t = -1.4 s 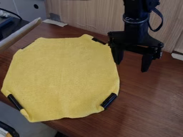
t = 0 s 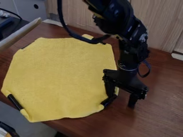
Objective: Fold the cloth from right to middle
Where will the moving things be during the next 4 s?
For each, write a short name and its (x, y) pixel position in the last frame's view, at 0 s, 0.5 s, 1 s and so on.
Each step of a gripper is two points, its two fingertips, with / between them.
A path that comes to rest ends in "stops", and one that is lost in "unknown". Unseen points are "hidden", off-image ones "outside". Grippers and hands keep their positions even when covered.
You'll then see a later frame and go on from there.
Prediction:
yellow cloth: (62, 77) (62, 77) (62, 77) (61, 77) (58, 76) (53, 74) (53, 73) (51, 73) (50, 74)
black robot gripper: (110, 96)/(131, 107) (112, 97)/(121, 101) (112, 92)/(118, 94) (112, 85)/(117, 86) (109, 70)/(113, 71) (89, 53)/(93, 53) (71, 58)/(75, 58) (64, 67)/(68, 66) (55, 69)/(67, 68)

